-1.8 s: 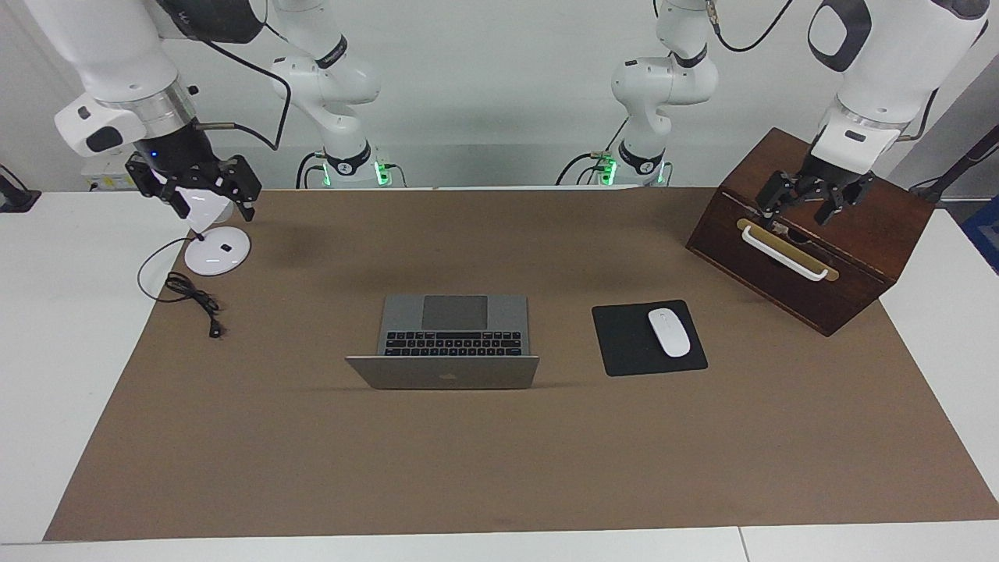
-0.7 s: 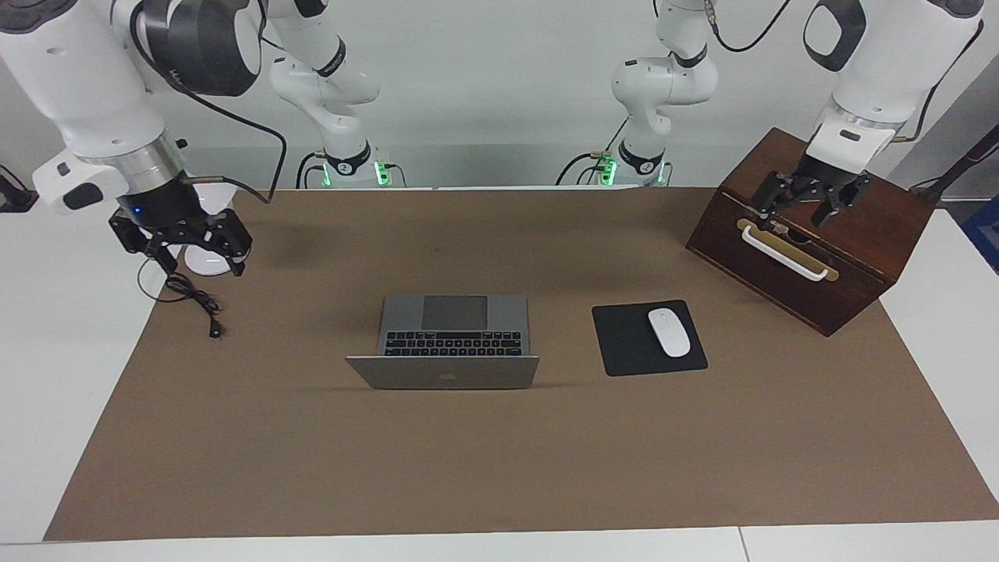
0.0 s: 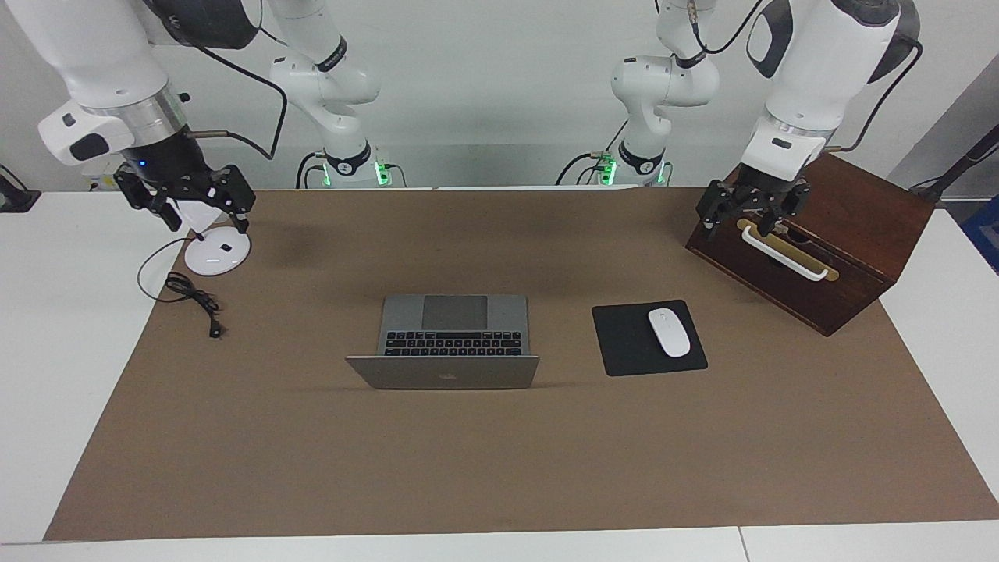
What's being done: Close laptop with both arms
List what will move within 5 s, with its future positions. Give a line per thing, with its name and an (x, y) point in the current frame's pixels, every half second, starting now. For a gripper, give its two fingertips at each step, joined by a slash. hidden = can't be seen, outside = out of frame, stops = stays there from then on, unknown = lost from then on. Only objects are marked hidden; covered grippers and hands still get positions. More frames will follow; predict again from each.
robot's left gripper: (708, 238)/(753, 234) (713, 246)/(714, 246) (680, 261)/(680, 261) (638, 274)/(638, 274) (599, 287)/(599, 287) (568, 303)/(569, 303) (533, 318)/(534, 319) (523, 322)/(524, 322) (516, 314)/(516, 314) stops
robot's right gripper: (181, 226)/(243, 228) (182, 231)/(243, 234) (180, 280)/(238, 282) (215, 341)/(268, 340) (257, 375)/(278, 374) (310, 390)/(311, 389) (381, 388)/(382, 388) (418, 387)/(419, 387) (425, 395)/(426, 395) (424, 396)/(424, 396) (421, 385)/(422, 385)

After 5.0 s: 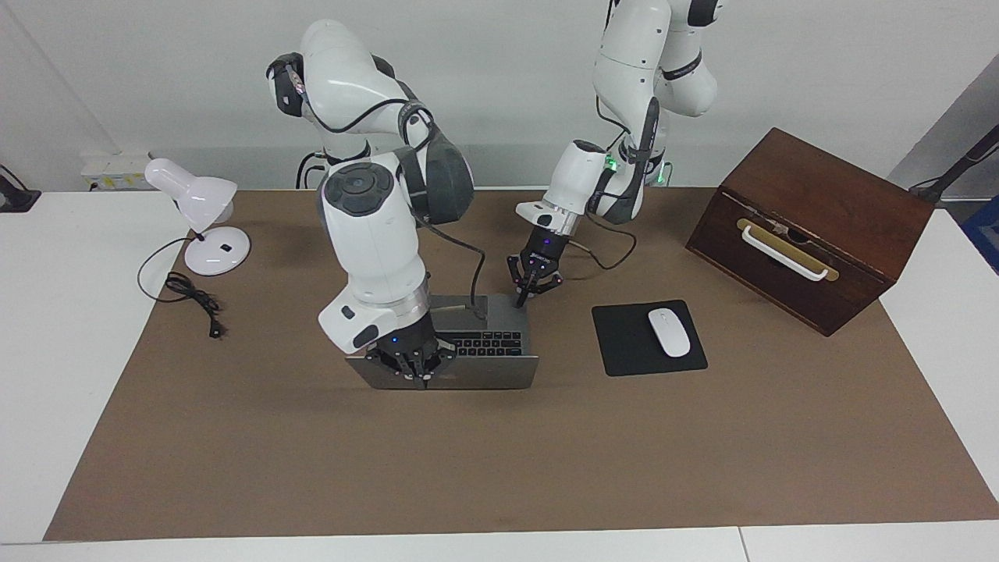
robot's right gripper: (421, 385)/(422, 385) (422, 383)/(423, 383) (424, 376)/(424, 376) (432, 361)/(433, 361) (442, 343)/(443, 343) (452, 331)/(453, 331) (458, 327)/(458, 328) (454, 325)/(454, 325) (454, 319)/(454, 319) stops

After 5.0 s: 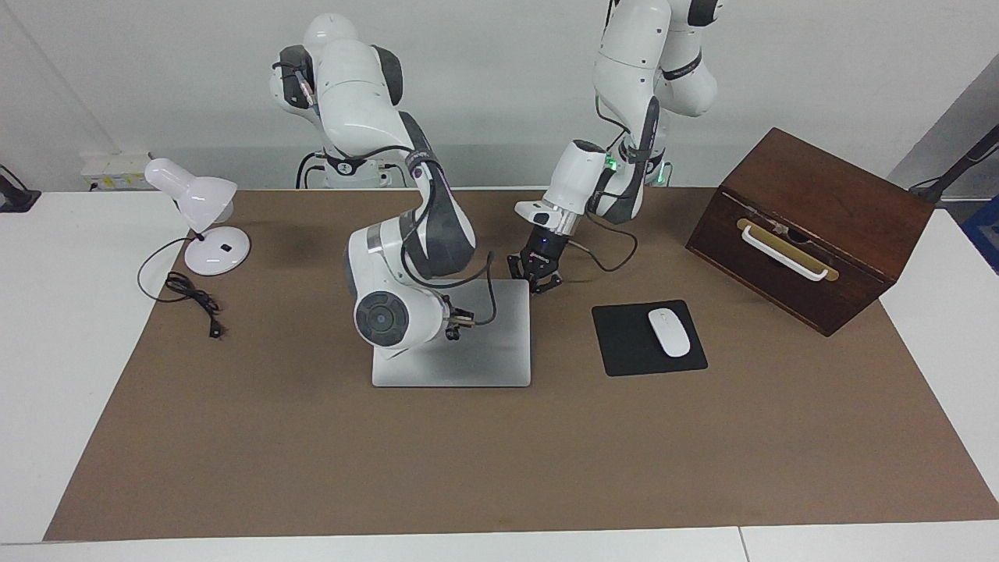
robot's left gripper: (519, 307)/(520, 307) (519, 307)/(520, 307) (519, 307)/(520, 307) (520, 307)/(520, 307) (521, 306)/(521, 307) (521, 306)/(521, 307) (521, 306)/(521, 307) (521, 307)/(522, 307) (534, 305)/(534, 305) (551, 287)/(551, 287) (563, 269)/(563, 270)
robot's right gripper: (450, 313)/(451, 313) (447, 310)/(447, 310) (443, 305)/(444, 305) (444, 304)/(444, 304) (444, 305)/(445, 305) (444, 303)/(444, 303) (436, 292)/(437, 292) (418, 292)/(419, 292) (379, 280)/(379, 280) (320, 252)/(321, 252) (281, 230)/(281, 230)

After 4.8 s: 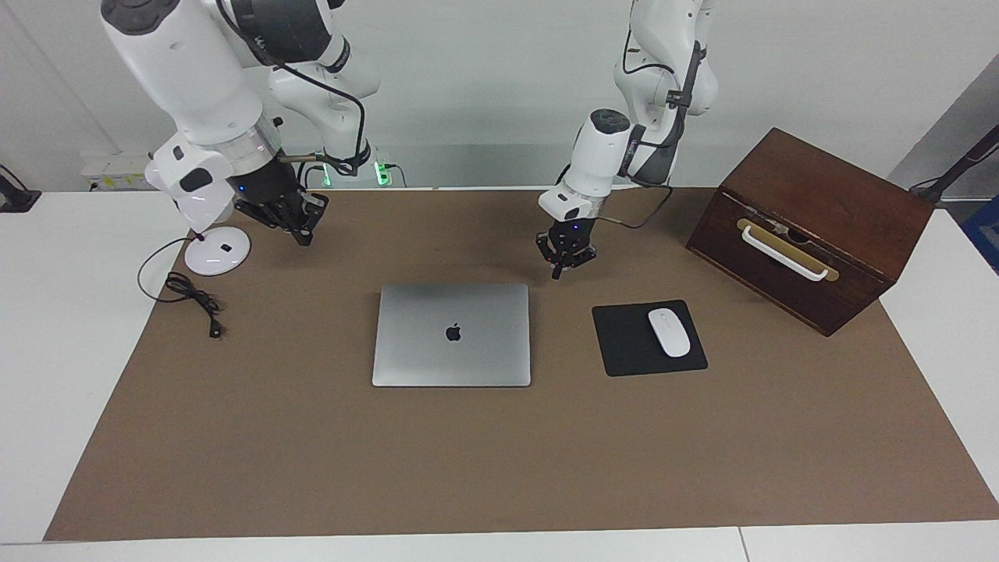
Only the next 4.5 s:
robot's left gripper: (557, 272)/(558, 272) (580, 268)/(587, 269) (606, 269)/(647, 271) (713, 258)/(753, 251) (774, 221)/(814, 211) (765, 224)/(807, 212) (752, 232)/(794, 221) (753, 232)/(799, 226) (755, 233)/(803, 230) (765, 240)/(814, 237)
robot's right gripper: (296, 235)/(297, 235) (260, 220)/(282, 220) (189, 223)/(251, 223) (189, 223)/(251, 222) (194, 220)/(255, 220) (202, 211)/(261, 212) stops

